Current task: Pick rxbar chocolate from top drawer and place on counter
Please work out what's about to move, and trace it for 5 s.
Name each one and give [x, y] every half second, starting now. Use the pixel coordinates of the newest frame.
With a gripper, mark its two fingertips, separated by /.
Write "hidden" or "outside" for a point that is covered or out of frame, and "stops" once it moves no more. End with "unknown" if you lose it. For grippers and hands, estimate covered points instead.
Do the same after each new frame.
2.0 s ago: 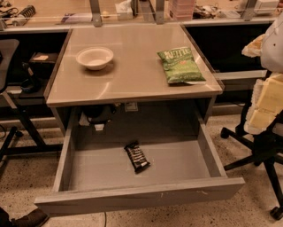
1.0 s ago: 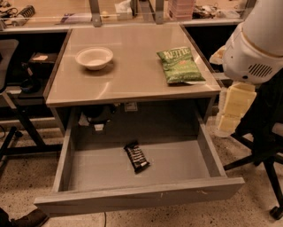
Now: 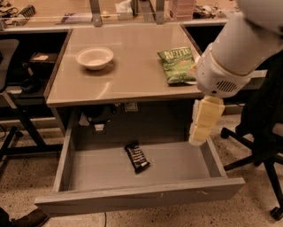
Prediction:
robot gripper with yellow padded fingers: [195, 143]/[188, 73] [178, 146]/[173, 83] [172, 151]/[167, 89] [167, 154]/[163, 92] [159, 156]/[154, 96] [152, 158]/[147, 100] [149, 162]/[144, 105] [144, 168]/[140, 115] [139, 171]/[136, 119] [138, 172]/[136, 121] [137, 174]/[135, 125]

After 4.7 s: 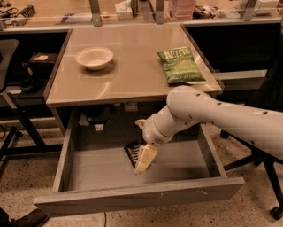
robot gripper with yellow padded fingers: [138, 172]/[136, 122] [137, 174]/[134, 126] [136, 175]/[134, 128] [136, 175]/[134, 129] [136, 176]/[134, 131] [134, 177]/[133, 134] [133, 173]/[132, 139] [131, 168]/[130, 143] [130, 166]/[129, 145] [131, 163]/[130, 143] [132, 156]/[131, 143]

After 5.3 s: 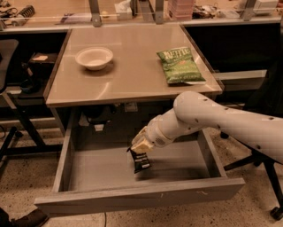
black rxbar chocolate bar: [139, 158] [140, 153] [141, 144] [141, 128] [141, 112] [143, 97] [148, 84] [149, 80] [144, 77] [139, 75] [134, 74]
robot gripper with yellow padded fingers: [134, 150]/[132, 143] [133, 143]/[132, 137] [133, 133]/[132, 127] [133, 117]/[132, 112] [133, 101]/[133, 96] [135, 86]/[134, 82] [140, 74]/[139, 70] [142, 70]/[142, 66] [138, 67]/[138, 63] [134, 65]/[134, 62] [129, 65]/[129, 61]

